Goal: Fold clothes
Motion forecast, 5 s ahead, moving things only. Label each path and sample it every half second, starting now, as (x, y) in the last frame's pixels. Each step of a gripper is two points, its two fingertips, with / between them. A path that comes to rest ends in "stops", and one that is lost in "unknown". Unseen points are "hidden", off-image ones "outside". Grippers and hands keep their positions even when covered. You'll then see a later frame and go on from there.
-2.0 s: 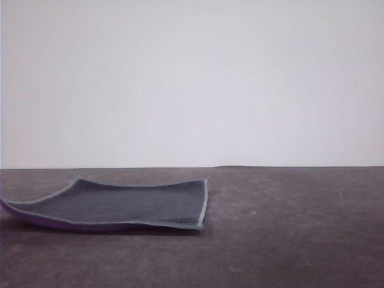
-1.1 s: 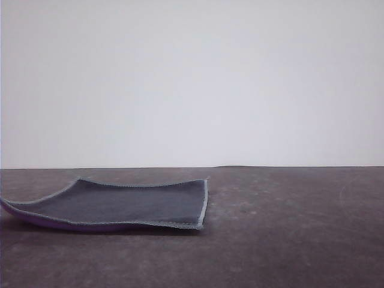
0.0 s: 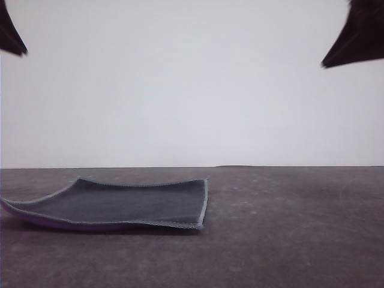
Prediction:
purple and gray cloth: (115, 206) (115, 206) (115, 206) (115, 206) (115, 206) (115, 206) (115, 206) (116, 205) (116, 195) (114, 188) (109, 190)
robot's left gripper: (24, 53)/(24, 53) (54, 123)/(54, 123) (46, 130)/(65, 118) (52, 155)/(70, 143) (67, 176)/(84, 164) (76, 190)/(92, 178) (77, 190)/(93, 178) (84, 187)/(84, 187) (78, 169)/(78, 169) (65, 169)/(65, 169) (47, 167)/(47, 167)
robot's right gripper: (318, 64)/(318, 65) (264, 109)/(273, 118) (257, 107)/(279, 125) (231, 131)/(252, 150) (195, 143)/(215, 163) (183, 161)/(203, 181) (179, 173)/(197, 190) (187, 179)/(187, 179) (180, 158)/(180, 158) (180, 152)/(180, 152) (184, 162)/(186, 169)

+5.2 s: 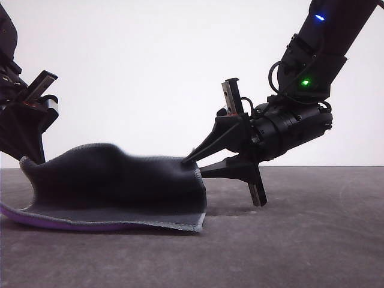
purple and gray cloth: (108, 191) (100, 205) (104, 209) (106, 211) (106, 211) (106, 211) (106, 211) (106, 212) (106, 211) (103, 208) (100, 205)
robot's left gripper: (39, 171)/(40, 170) (28, 177)/(44, 161) (22, 159)/(49, 133) (14, 115)/(39, 91) (1, 107)/(27, 85) (2, 107)/(28, 86) stops
robot's right gripper: (181, 161)/(185, 174) (178, 142)/(189, 182) (183, 100)/(197, 142) (213, 140)/(240, 178) (257, 71)/(285, 103) (268, 113)/(302, 139) (196, 158)/(224, 193) (166, 177)/(190, 209) (168, 187)/(193, 219) (177, 192)/(196, 218) (163, 187)/(163, 187)

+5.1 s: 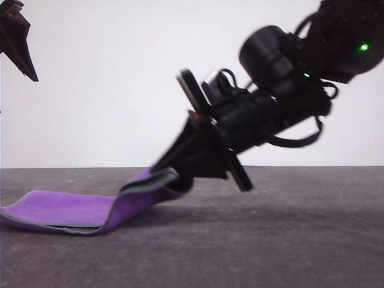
purple and gray cloth: (100, 205) (71, 195) (56, 197) (51, 199) (52, 202) stops
robot's left gripper: (4, 108)/(30, 86) (4, 108)/(30, 86) (4, 108)/(30, 86) (4, 108)/(30, 86) (4, 108)/(30, 86) (1, 107)/(27, 86) (0, 107)/(26, 86) (9, 100)/(16, 94) outside outside outside
robot's right gripper: (151, 175)/(151, 175) (63, 156)/(64, 156) (13, 157)/(25, 173) (2, 136)/(25, 169) (3, 47)/(22, 86) (190, 103)/(213, 115) (283, 74)/(306, 82) (337, 78)/(340, 79) (349, 57)/(349, 57) outside outside

